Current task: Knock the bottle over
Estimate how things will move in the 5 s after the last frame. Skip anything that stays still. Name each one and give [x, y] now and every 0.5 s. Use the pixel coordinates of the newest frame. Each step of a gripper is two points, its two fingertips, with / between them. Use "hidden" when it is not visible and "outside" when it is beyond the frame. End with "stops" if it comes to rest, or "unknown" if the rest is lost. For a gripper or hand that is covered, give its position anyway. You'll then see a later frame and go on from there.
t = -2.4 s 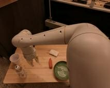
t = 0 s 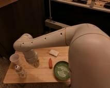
robot's right gripper: [36, 66]/[36, 66] [36, 67]/[37, 66] [37, 66]/[38, 66] [35, 66]/[35, 66] [33, 67]/[34, 66] [32, 66]/[33, 66] [31, 65]/[31, 65] [27, 64]/[27, 63] [25, 63]/[25, 62] [20, 61]/[21, 61] [14, 62]/[15, 61]

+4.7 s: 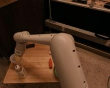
robot's right gripper: [18, 62]/[18, 61] [13, 62]/[14, 62] [14, 66]/[14, 65] [12, 69]/[12, 69] [10, 70]/[10, 70] [9, 73]/[9, 73] [11, 72]/[11, 72] [11, 73]/[11, 72] [11, 74]/[12, 73] [11, 76]/[13, 72] [12, 76]/[14, 72]

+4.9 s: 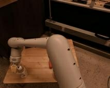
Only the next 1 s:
robot's right gripper: [12, 76]/[14, 72] [13, 74]/[14, 73] [15, 73]/[16, 72]

